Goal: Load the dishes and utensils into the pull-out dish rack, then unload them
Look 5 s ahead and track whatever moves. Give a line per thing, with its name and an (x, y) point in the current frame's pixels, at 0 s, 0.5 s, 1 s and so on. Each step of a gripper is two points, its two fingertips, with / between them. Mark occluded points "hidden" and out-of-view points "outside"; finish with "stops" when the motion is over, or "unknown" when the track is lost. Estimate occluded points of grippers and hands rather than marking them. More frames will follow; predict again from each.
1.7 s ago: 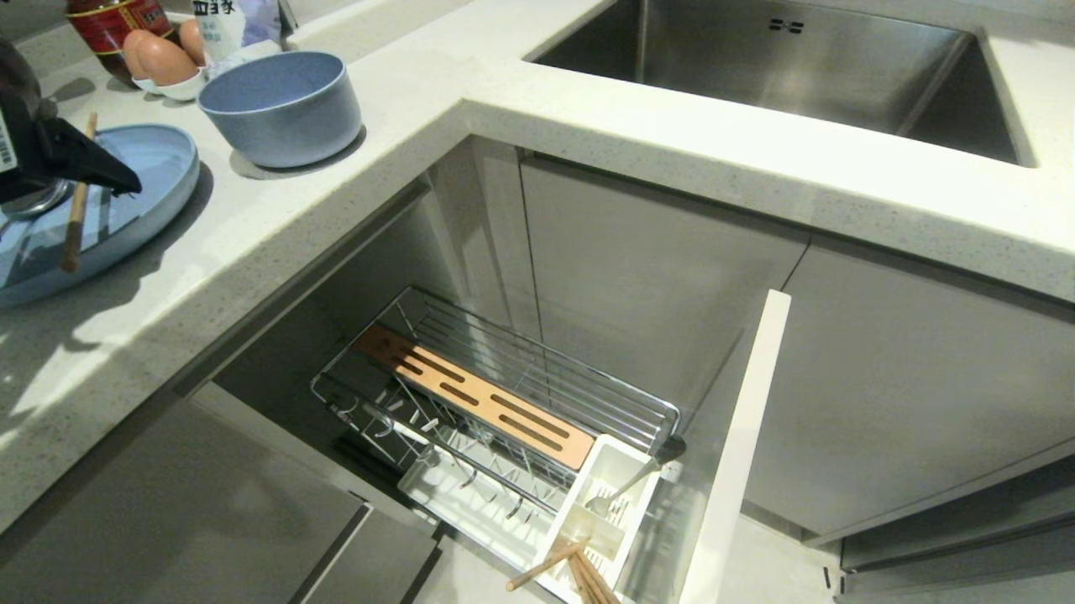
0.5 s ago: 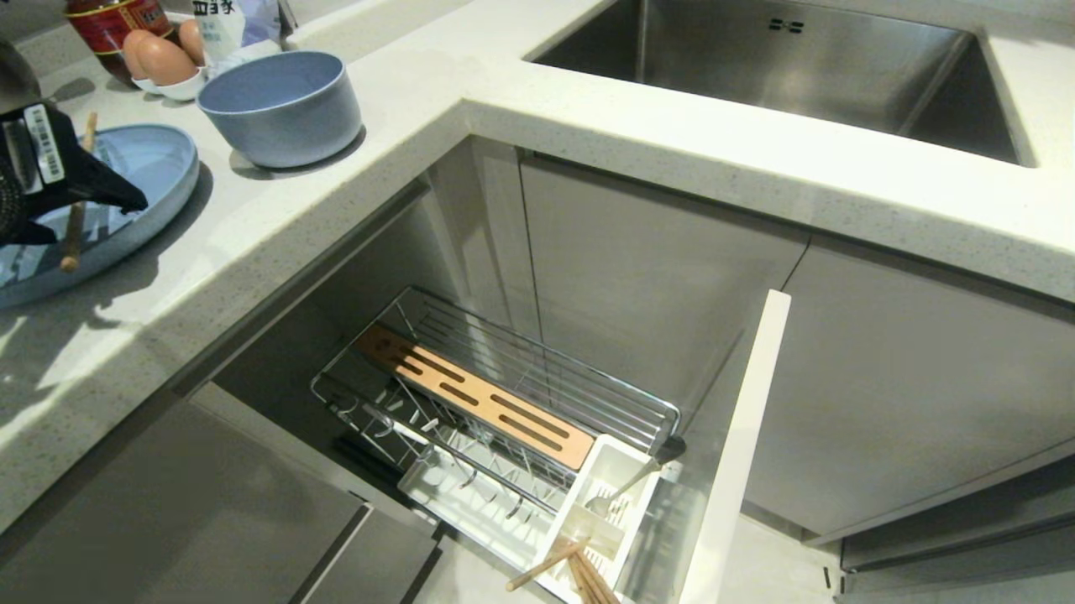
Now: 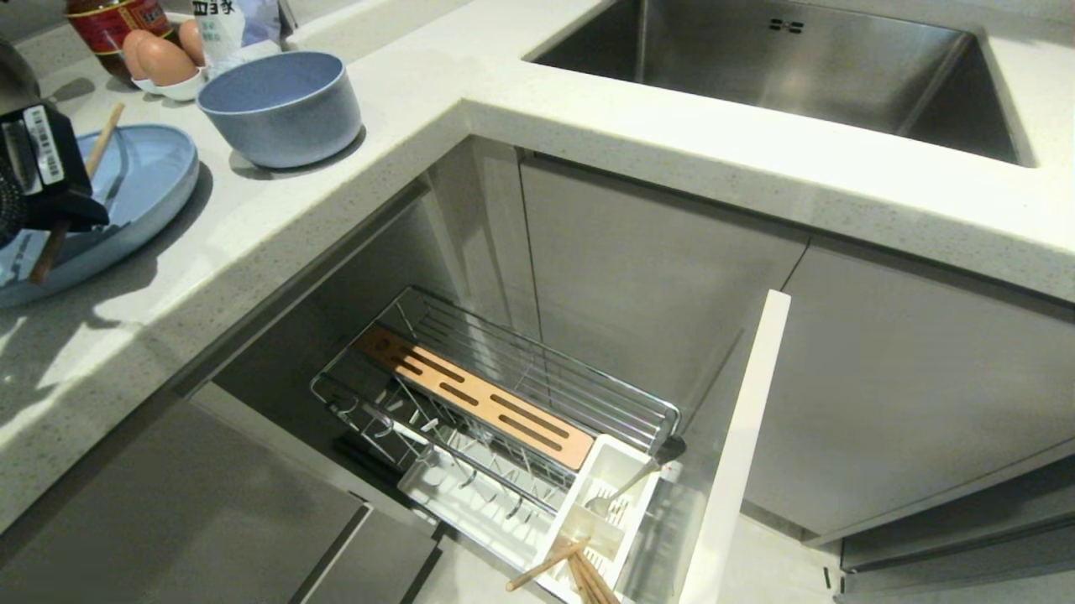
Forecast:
wooden chopstick: (77, 193) (170, 246) (262, 300) (336, 342) hidden hidden hidden hidden hidden hidden hidden
robot's left gripper: (81, 220)/(89, 218) (14, 134)/(22, 130) (88, 107)/(92, 102) (389, 428)/(395, 429) outside outside outside outside outside outside (524, 595)/outside

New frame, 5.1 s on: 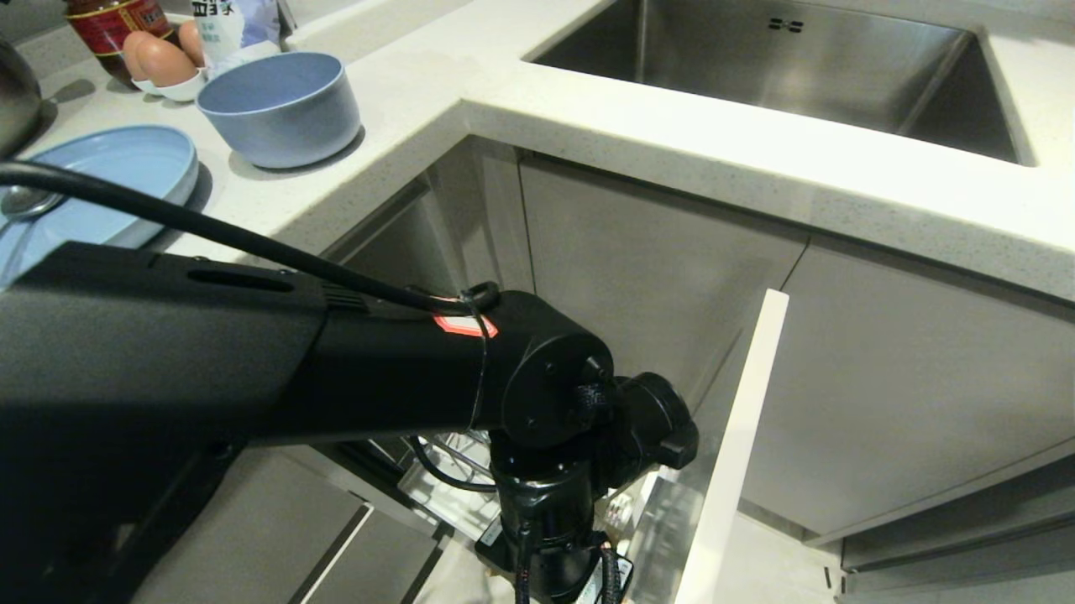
robot's left gripper: (520, 589)/outside (505, 571)/outside (473, 536)/(540, 586) (398, 406)/(400, 406) (145, 146)/(147, 146) outside outside outside/(63, 213) outside/(120, 226) outside/(98, 237) (40, 249)/(43, 248)

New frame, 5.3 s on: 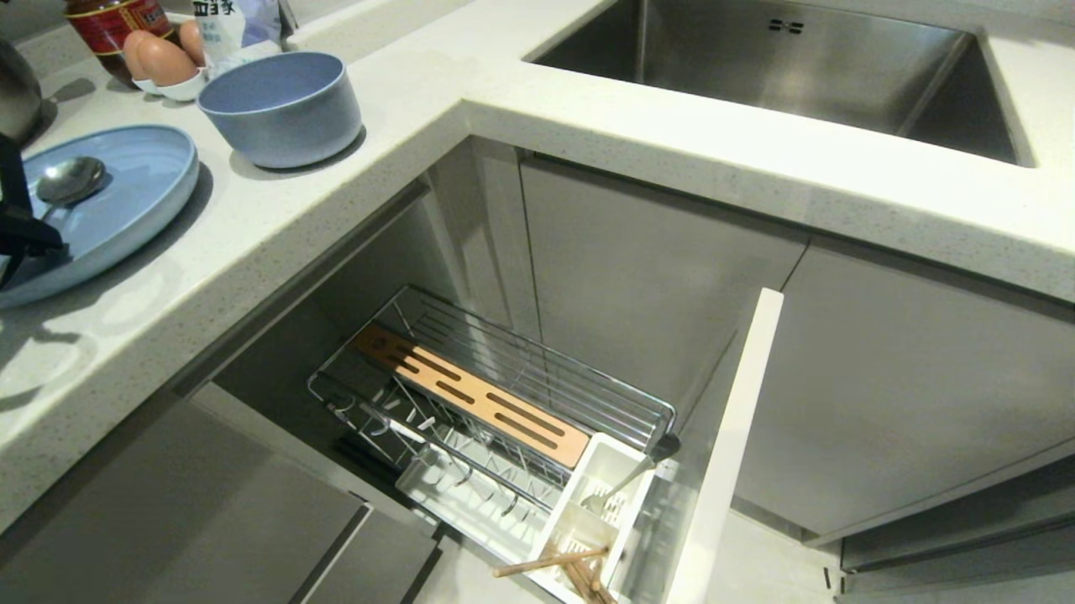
metal spoon: (45, 213) (41, 121) (91, 119) (288, 347) (445, 503) (528, 534) (566, 533) (578, 525) (585, 524) (591, 521) (597, 518)
robot's left gripper: (34, 247)/(37, 247) outside (31, 130)/(31, 128) (269, 415)/(270, 414) (455, 548)/(457, 548) (538, 566)/(540, 567) (568, 547)/(570, 547) (580, 546)/(581, 546) (591, 540)/(592, 541) (595, 532)/(597, 533) (580, 532)/(610, 536)

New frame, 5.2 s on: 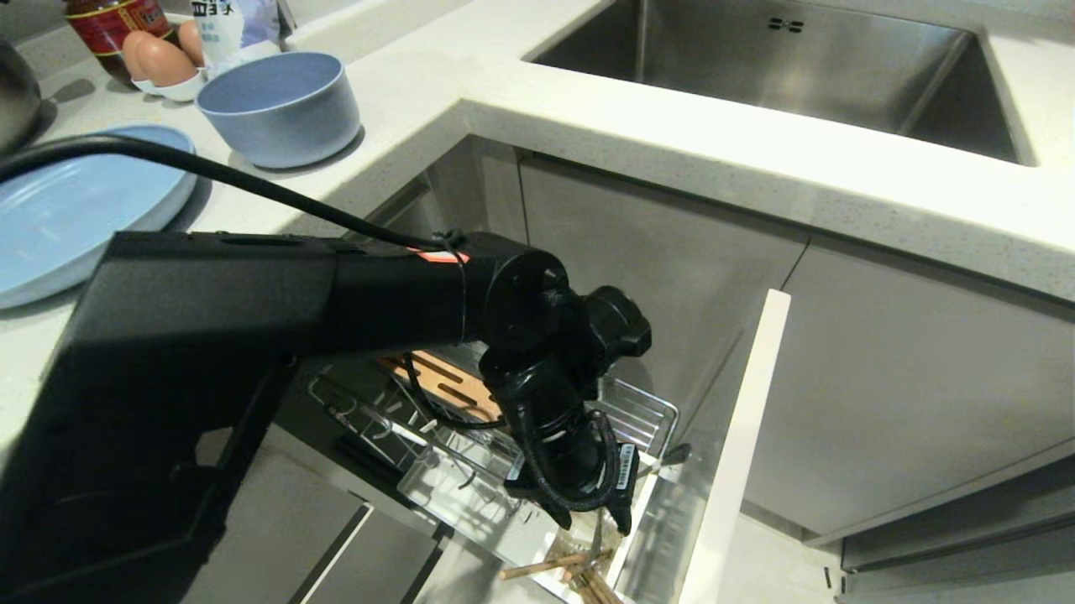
blue bowl: (280, 109) (280, 109) (280, 109) (280, 109) (280, 109) (280, 109) (278, 109) (271, 108) (262, 97) (249, 57) (237, 18)
robot's left gripper: (570, 526)/(623, 535) (553, 496)/(622, 503) (507, 394)/(509, 394) (298, 121)/(300, 120) outside (203, 13)/(312, 37) (254, 60)/(368, 95) (280, 68)/(371, 95) (325, 82)/(327, 83) (289, 28)/(291, 29) outside

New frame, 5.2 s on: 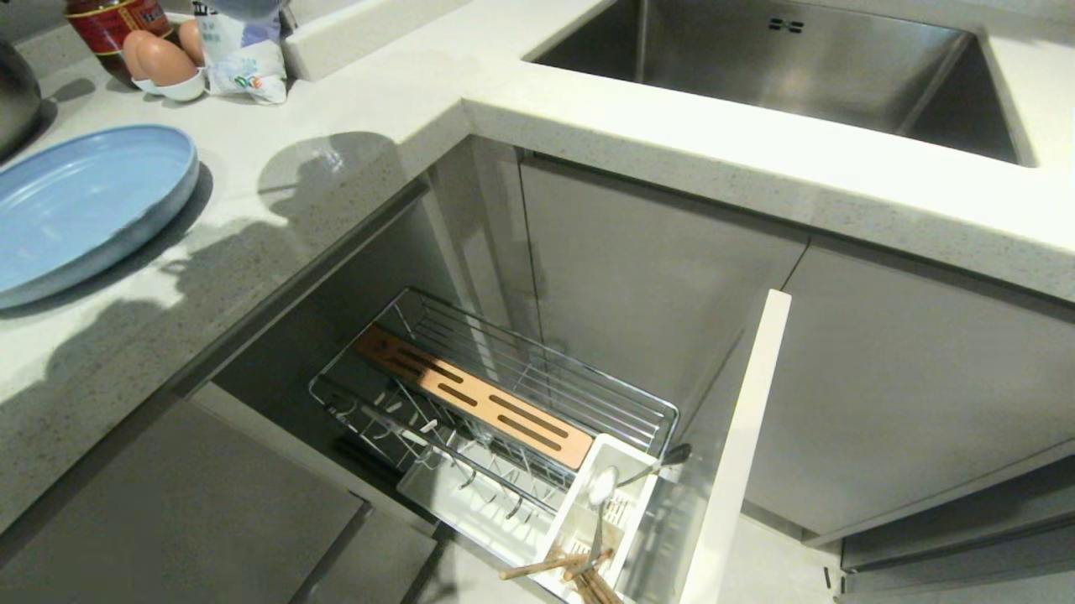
blue bowl: (232, 2) (304, 51) (384, 155) (472, 304) (527, 340) (548, 348) (549, 351) (548, 356) (546, 365) stops
robot's left gripper: outside outside (368, 55)/(369, 52) (480, 233)/(480, 231) (530, 285)/(531, 283) (541, 299)/(541, 298) (545, 314)/(546, 313) (545, 318)/(545, 316) (546, 328)/(546, 327) (546, 334)/(546, 333) (539, 364)/(553, 325)

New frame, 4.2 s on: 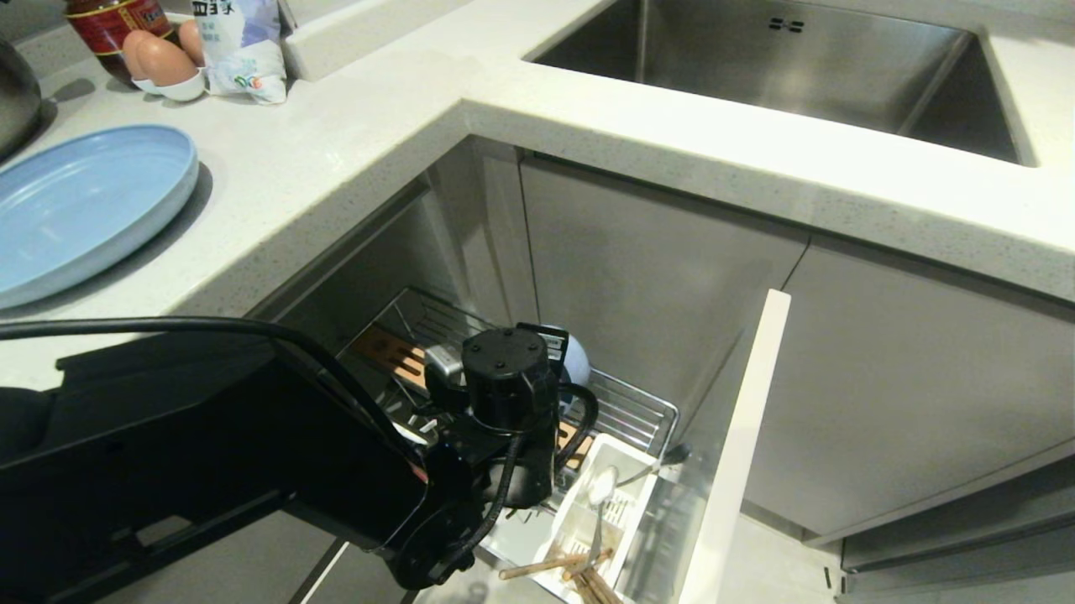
robot's left gripper: (545, 332)/(546, 331) (545, 344)/(549, 329) (533, 378)/(554, 328) (521, 369)/(538, 338) (471, 228)/(472, 227) outside outside outside/(31, 152) outside/(95, 136) outside/(158, 152) (74, 193)/(222, 152)

